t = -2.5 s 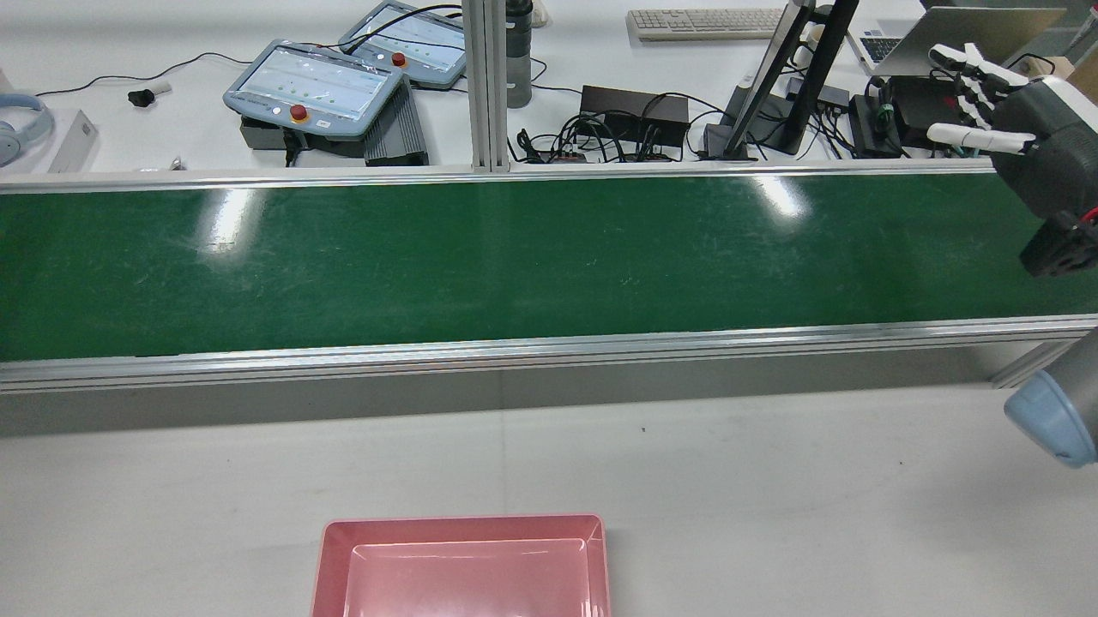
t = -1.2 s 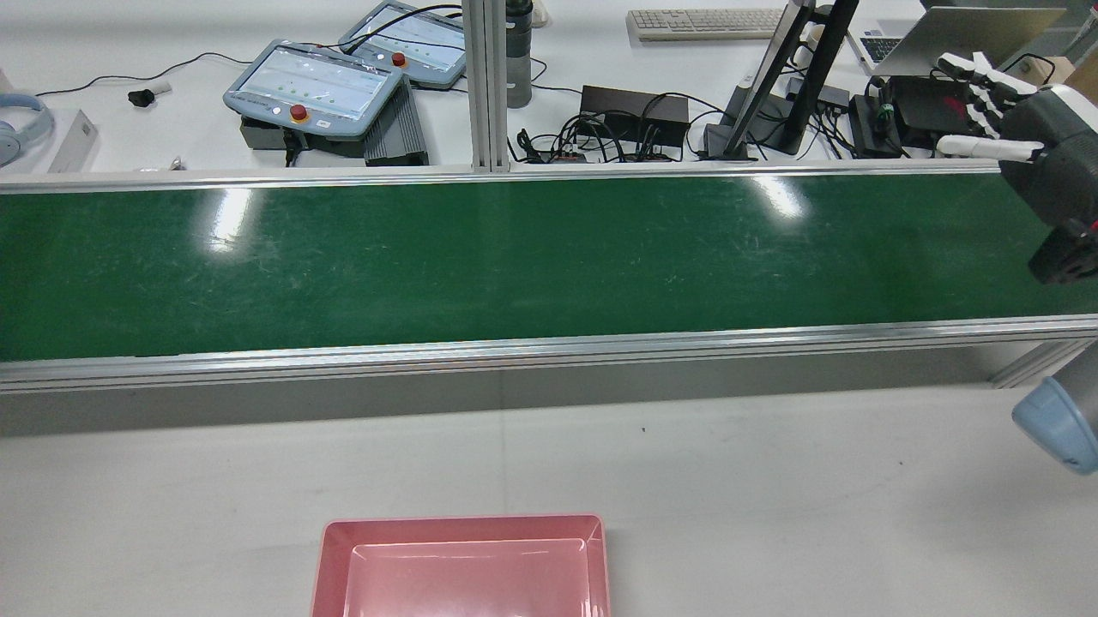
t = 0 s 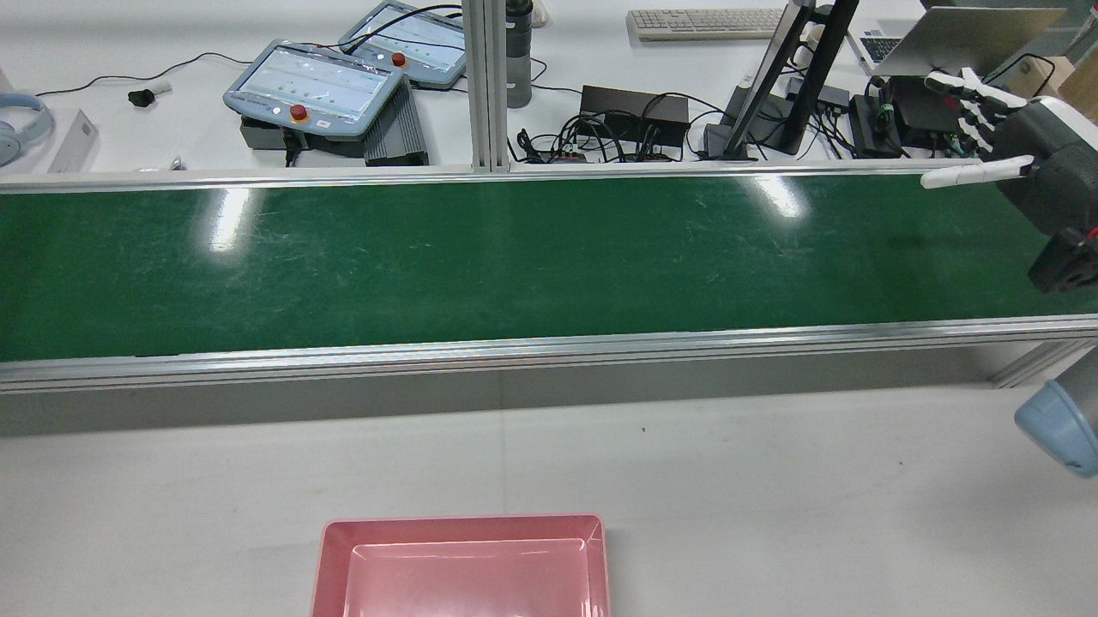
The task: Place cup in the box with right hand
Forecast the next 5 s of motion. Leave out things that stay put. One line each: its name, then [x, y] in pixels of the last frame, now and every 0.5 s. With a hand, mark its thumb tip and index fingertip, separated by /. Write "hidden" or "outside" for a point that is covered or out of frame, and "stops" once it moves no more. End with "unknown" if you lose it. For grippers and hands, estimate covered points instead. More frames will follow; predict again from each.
five-fingered robot hand: [923, 180]/[930, 75] [954, 134]/[942, 66] [1003, 90]/[941, 67] [943, 156]/[932, 71] [938, 146]/[927, 78] [938, 149]/[926, 77] stops

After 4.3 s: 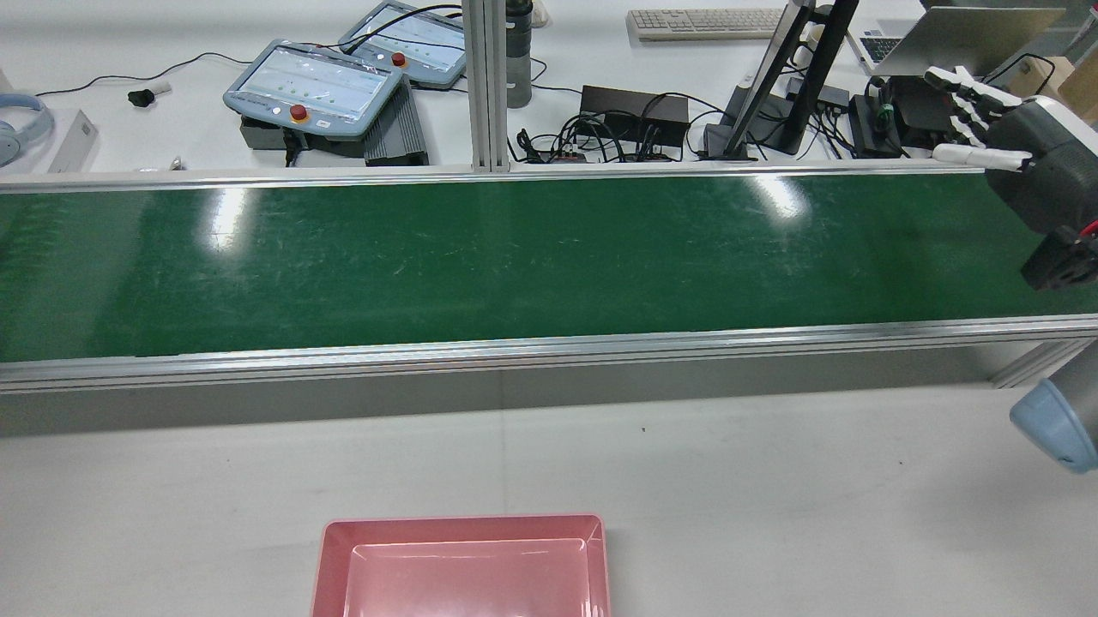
light blue plastic cup: hidden hidden [6, 258] [13, 250] [20, 242] [31, 238] [43, 235] [63, 234] [82, 233] [102, 233] [122, 232]
five-fingered robot hand: [935, 153]/[930, 69] [935, 154]/[927, 69] [935, 156]/[925, 70] [932, 154]/[923, 69] [930, 153]/[921, 69] [928, 153]/[920, 69] [926, 154]/[917, 70] [920, 153]/[912, 69] [914, 153]/[907, 69] stops

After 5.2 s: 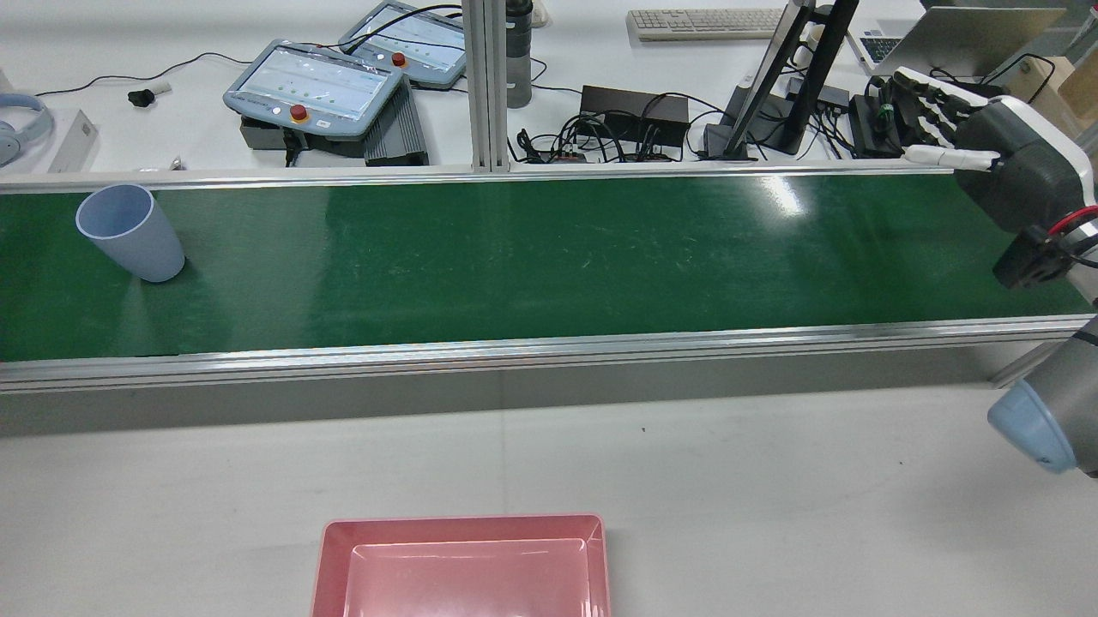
light blue plastic cup: [130, 231] [150, 231] [172, 230] [192, 229] [212, 228] [233, 228] [252, 228] [273, 226] [294, 226] [314, 225] [335, 225]
five-fingered robot hand: [906, 153]/[899, 69] [906, 152]/[899, 68] [904, 151]/[897, 67] [904, 151]/[897, 67] [903, 150]/[896, 66] [899, 150]/[891, 66] [892, 151]/[883, 67] [888, 151]/[880, 67] [886, 150]/[877, 66] [879, 148]/[870, 64] [873, 146]/[864, 62]

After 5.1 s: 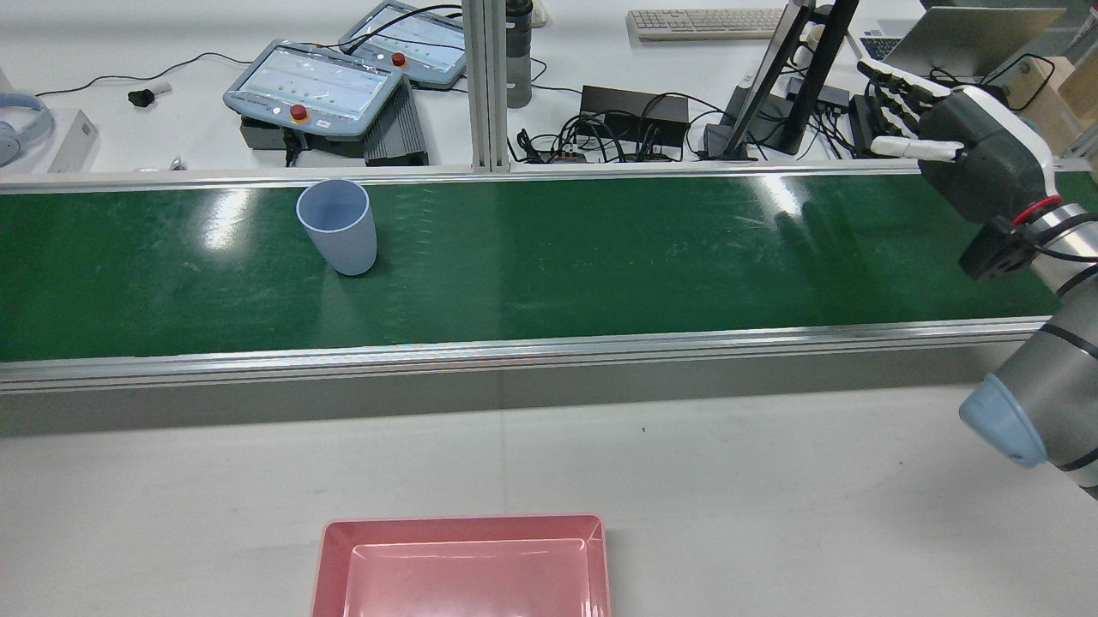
light blue plastic cup: [338, 225] [358, 224] [378, 223] [398, 223] [418, 222] [438, 222] [457, 221] [477, 220] [497, 219] [516, 219] [536, 219]
five-fingered robot hand: [871, 146]/[863, 62] [854, 149]/[844, 65] [837, 152]/[826, 68] [820, 156]/[808, 72] [801, 164]/[792, 76] [783, 173]/[777, 80] [764, 182]/[762, 83] [740, 196]/[738, 98] [720, 208]/[716, 112] [716, 213]/[712, 117] [714, 217]/[709, 121]

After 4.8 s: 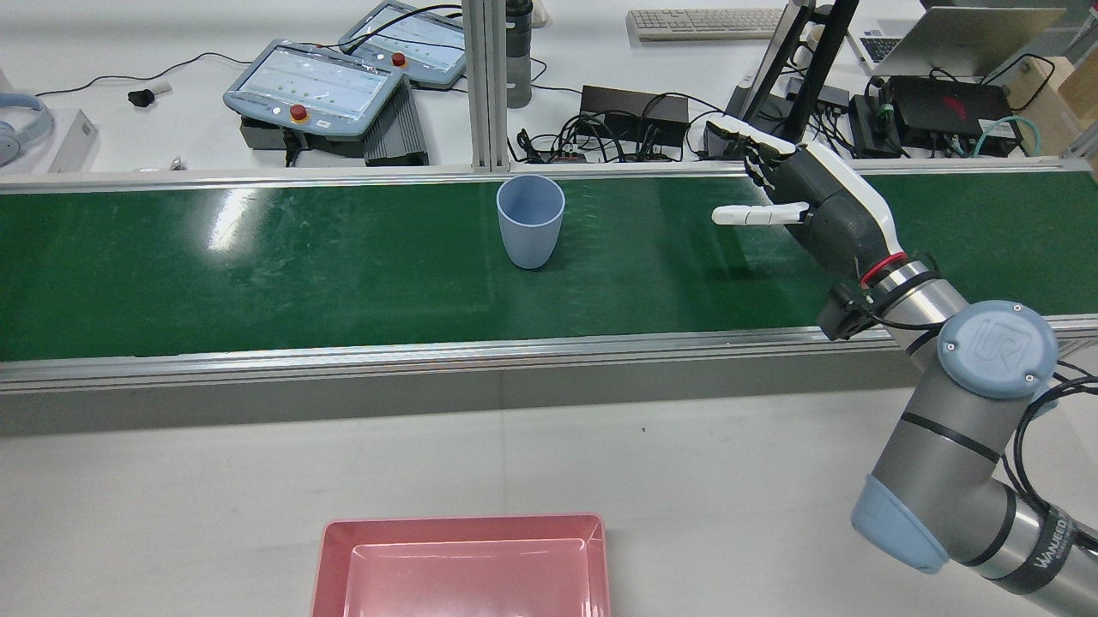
light blue plastic cup: [530, 219] [549, 218] [568, 218] [586, 217] [605, 216] [625, 216] [645, 216] [663, 215] [678, 203] [690, 179] [703, 154]
five-fingered robot hand: [714, 216]/[709, 120] [714, 218]/[709, 124] [711, 221]/[707, 127] [700, 223]/[695, 131] [689, 227]/[683, 135] [676, 235]/[671, 142] [666, 240]/[660, 146] [663, 243]/[656, 150] [662, 232]/[655, 144] [665, 207]/[653, 128] [669, 182]/[651, 113]

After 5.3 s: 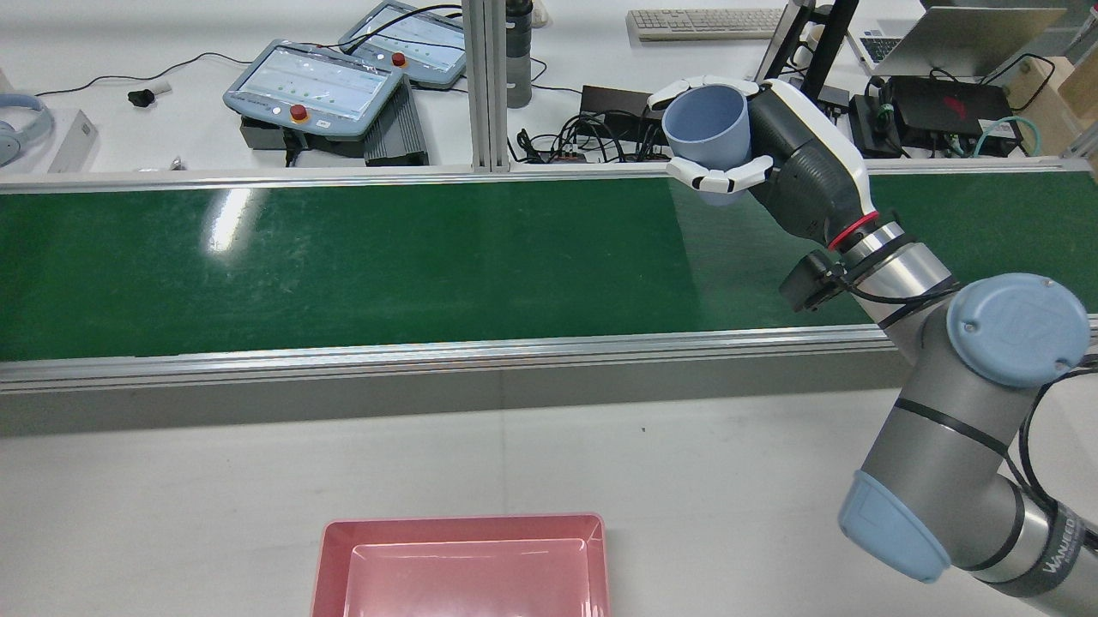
light blue plastic cup: [710, 139] [614, 273] [531, 453] [510, 526] [508, 560] [501, 571] hidden hidden hidden hidden hidden
five-fingered robot hand: [671, 166]/[650, 103] [582, 325]/[542, 257] [504, 506]/[453, 436] [485, 578]/[430, 496] [489, 613]/[426, 519] [511, 615]/[422, 501] [499, 615]/[424, 472] [529, 532]/[472, 376] [622, 313]/[590, 174] [778, 178]/[773, 81] [806, 171]/[810, 86]

